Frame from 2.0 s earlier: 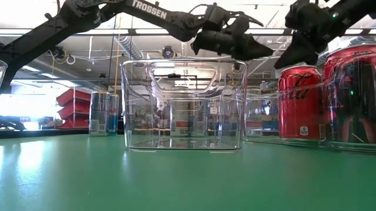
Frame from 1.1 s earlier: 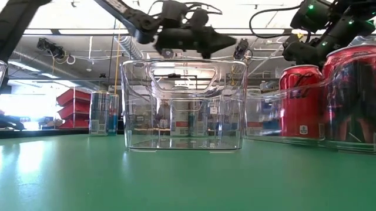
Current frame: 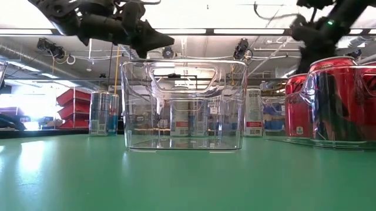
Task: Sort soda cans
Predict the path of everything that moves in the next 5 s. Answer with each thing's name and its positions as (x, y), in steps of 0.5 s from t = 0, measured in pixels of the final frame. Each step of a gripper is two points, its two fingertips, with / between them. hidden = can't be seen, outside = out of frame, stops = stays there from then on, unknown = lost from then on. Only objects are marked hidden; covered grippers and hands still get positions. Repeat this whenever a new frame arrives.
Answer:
white Celsius can: (253, 111) (253, 111) (253, 111) (253, 111) (253, 111) (251, 111) (236, 74) (221, 49) (210, 80) (209, 91) (212, 92)
robot's right gripper: (294, 78)/(294, 79) (243, 73)/(250, 76) (238, 89)/(257, 90) (236, 87)/(253, 89) (242, 84)/(259, 86) (239, 94)/(253, 95) (228, 53)/(237, 57) outside/(223, 16) (199, 38)/(206, 50) (200, 56)/(208, 66) (201, 48)/(211, 68)

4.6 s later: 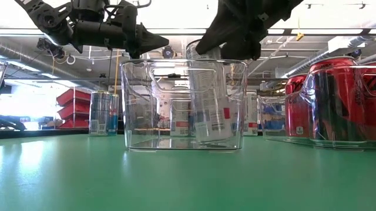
white Celsius can: (249, 113) (249, 113) (249, 113) (249, 113) (249, 113) (244, 102) (231, 81) (216, 70) (209, 88) (208, 96) (208, 94)
robot's left gripper: (168, 41)/(169, 41) (168, 41)/(169, 41) (168, 41)/(169, 41) (168, 43)/(169, 42) (168, 47)/(168, 46) (168, 48)/(168, 48) stops
robot's right gripper: (200, 55)/(210, 69) (198, 33)/(208, 55) (241, 27)/(252, 33) (245, 74)/(259, 75) (238, 94)/(254, 95) (238, 94)/(247, 95) (227, 38)/(234, 44) (205, 27)/(212, 36) (196, 62)/(205, 68) (195, 73)/(204, 78) (195, 72)/(204, 78)

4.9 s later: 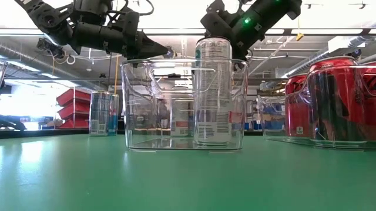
white Celsius can: (207, 96) (213, 85) hidden hidden hidden hidden hidden hidden hidden hidden hidden
robot's left gripper: (167, 50)/(168, 50) (167, 50)/(168, 50) (167, 51)/(168, 50) (167, 51)/(168, 50) (168, 51)/(168, 50) (170, 56)/(170, 56) (173, 68)/(177, 64) (176, 85)/(184, 80) stops
robot's right gripper: (194, 73)/(205, 79) (205, 46)/(208, 54) (203, 74)/(205, 79) (208, 80)/(210, 86) (207, 71)/(209, 80) (217, 32)/(218, 47) (222, 25)/(223, 39) (222, 26)/(223, 40) (222, 27)/(223, 40) (223, 29)/(224, 42) (224, 30)/(225, 43)

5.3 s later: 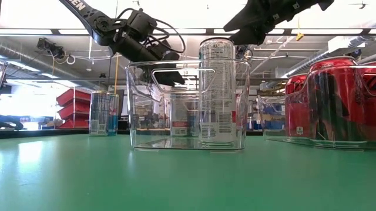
white Celsius can: (179, 111) (179, 111) (180, 112) (182, 112) (179, 98) (173, 73) (167, 50) (172, 58) (177, 79) (175, 91) (175, 91)
robot's left gripper: (175, 85)/(184, 83) (172, 88)/(182, 85) (176, 95)/(185, 93) (178, 92)/(187, 89) (177, 88)/(185, 86) (170, 54)/(176, 49) (167, 14)/outside (177, 27)/(170, 10) (182, 50)/(175, 36) (180, 56)/(173, 43) (179, 57)/(171, 39)

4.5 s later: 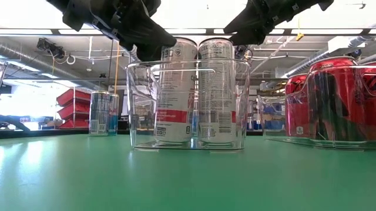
robot's left gripper: (180, 56)/(173, 43) (179, 57)/(171, 39) (183, 50)/(175, 30) (181, 33)/(175, 18) (171, 56)/(171, 55) (171, 67)/(172, 67) (175, 80)/(181, 75) (177, 90)/(185, 87) (180, 95)/(189, 93) (183, 90)/(192, 87) (182, 92)/(192, 89)

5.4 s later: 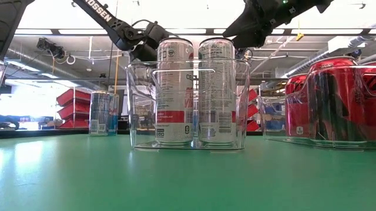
robot's left gripper: (183, 86)/(192, 84) (182, 94)/(191, 91) (182, 94)/(191, 91) (183, 91)/(189, 89) (178, 88)/(184, 86) (171, 71)/(178, 68) (171, 71)/(177, 68) (169, 68)/(175, 65) (162, 43)/(168, 39) stops
robot's right gripper: (223, 37)/(225, 47) (223, 37)/(225, 47) (219, 37)/(225, 48) (207, 47)/(215, 56) (198, 58)/(206, 66) (182, 77)/(192, 82) (179, 94)/(189, 97) (179, 92)/(185, 95) (181, 45)/(187, 51) (180, 25)/(186, 34) (178, 37)/(187, 47)

